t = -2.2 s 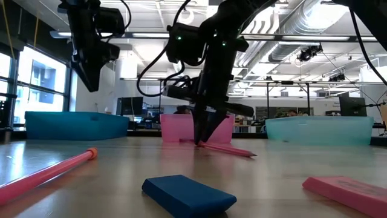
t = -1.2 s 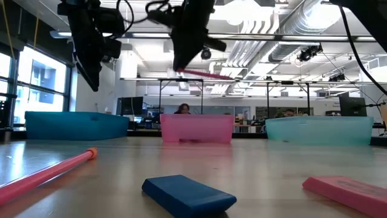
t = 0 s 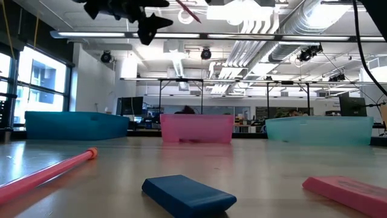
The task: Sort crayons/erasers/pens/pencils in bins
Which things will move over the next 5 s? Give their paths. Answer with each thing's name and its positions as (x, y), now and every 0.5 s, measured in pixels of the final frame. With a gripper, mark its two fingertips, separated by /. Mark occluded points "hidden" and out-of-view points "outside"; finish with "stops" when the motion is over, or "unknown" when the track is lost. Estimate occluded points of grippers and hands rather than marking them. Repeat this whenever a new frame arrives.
pink pencil: (185, 7) (179, 2) (178, 2) (176, 6) (165, 26) (141, 56) (111, 75) (96, 90) (94, 100) hidden hidden
robot's left gripper: (172, 22)/(168, 6) (180, 1)/outside (180, 1)/outside (180, 2)/(180, 1) (175, 25)/(175, 24) (144, 70)/(144, 70) (101, 84)/(101, 84) (90, 101)/(91, 101) (81, 110)/(81, 110) (77, 113)/(81, 113) (76, 108)/(79, 108)
robot's right gripper: outside outside outside outside outside (181, 9)/(186, 16) (184, 13)/(189, 20) (181, 24)/(187, 31) (180, 20)/(186, 28) (184, 17)/(190, 25) (186, 9)/(193, 19)

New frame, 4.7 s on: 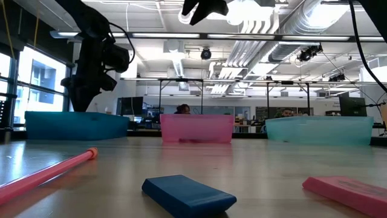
pink eraser: (353, 195) (353, 195) (353, 195) (353, 195) (353, 195) (353, 195) (353, 195) (351, 196) (347, 197) (343, 198) (338, 186)
robot's left gripper: (77, 112)/(81, 113) (77, 103)/(79, 103) (97, 83)/(99, 82) (111, 77)/(113, 75) (104, 75)/(106, 73) (101, 71)/(101, 68) (91, 56)/(90, 52) (90, 52)/(89, 48) stops
robot's right gripper: (186, 14)/(192, 23) (192, 18)/(199, 27) (213, 34)/(219, 42) (237, 10)/(245, 24) outside outside (330, 88)/(372, 93) (334, 176)/(380, 166) outside outside outside

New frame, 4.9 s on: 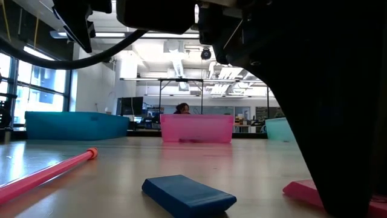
pink eraser: (340, 199) (331, 136) (206, 25) (205, 33) (204, 41) (203, 51) (218, 50) (274, 55) (311, 78) (310, 106) hidden
robot's left gripper: (91, 52)/(89, 48) (91, 52)/(89, 49) (85, 51)/(83, 47) (84, 45)/(82, 41) (84, 45)/(81, 42) (84, 45)/(81, 42) (84, 46)/(82, 42) (91, 43)/(89, 39) (117, 36)/(117, 31) (118, 45)/(119, 39) (113, 53)/(115, 47)
robot's right gripper: outside (313, 141)/(332, 142) (203, 31)/(217, 37) (205, 20)/(213, 23) (204, 38)/(211, 40) (203, 51)/(208, 52) (211, 46)/(214, 46) (277, 55)/(281, 54) (308, 78)/(312, 77) (307, 111)/(311, 111) (309, 120)/(314, 120)

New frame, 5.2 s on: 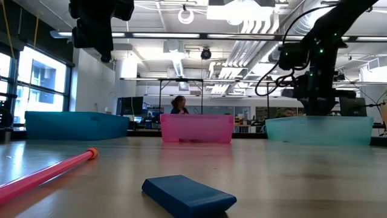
robot's left gripper: (111, 58)/(112, 53) (105, 66)/(107, 61) (100, 70)/(101, 64) (101, 68)/(94, 58) (124, 39)/(108, 31) (136, 32)/(119, 26) (144, 39)/(127, 33) (126, 75)/(105, 72) (118, 113)/(93, 113) (119, 133)/(93, 134) (111, 156)/(86, 159)
robot's right gripper: (312, 125)/(316, 125) (314, 131)/(319, 131) (311, 130)/(322, 129) (294, 104)/(304, 105) (286, 97)/(296, 99) (279, 91)/(290, 95) (277, 87)/(289, 92) stops

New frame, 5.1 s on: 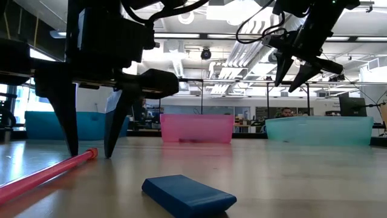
pink mechanical pencil with orange end: (42, 176) (73, 144) (111, 104) (149, 64) (153, 18) (125, 43) (104, 76) (90, 102) hidden hidden hidden
robot's left gripper: (111, 158)/(85, 160) (98, 159)/(93, 160) (83, 149)/(81, 149) (111, 87)/(109, 87) (130, 33)/(130, 33) (106, 51)/(106, 51) (77, 93)/(78, 93) (66, 108)/(67, 108) (66, 118)/(66, 118) (62, 122)/(66, 123) (73, 102)/(79, 103)
robot's right gripper: (276, 87)/(288, 91) (277, 87)/(289, 92) (278, 87)/(290, 92) (280, 88)/(291, 92) (281, 88)/(292, 92) (280, 88)/(291, 92) (279, 89)/(289, 92) (278, 89)/(288, 92) (278, 89)/(288, 92) (278, 89)/(288, 92) (265, 81)/(274, 86)

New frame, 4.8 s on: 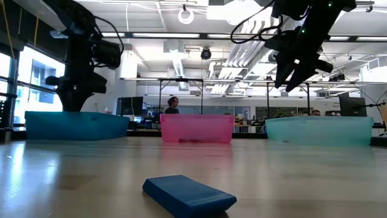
robot's left gripper: (68, 115)/(74, 116) (88, 83)/(93, 82) (110, 56)/(114, 53) (104, 48)/(105, 44) (92, 44)/(92, 39) stops
robot's right gripper: (277, 88)/(286, 91) (256, 69)/(264, 77) (239, 31)/(245, 40) (225, 17)/(234, 27) (256, 44)/(273, 52) (314, 62)/(344, 68) (366, 108)/outside outside outside outside outside

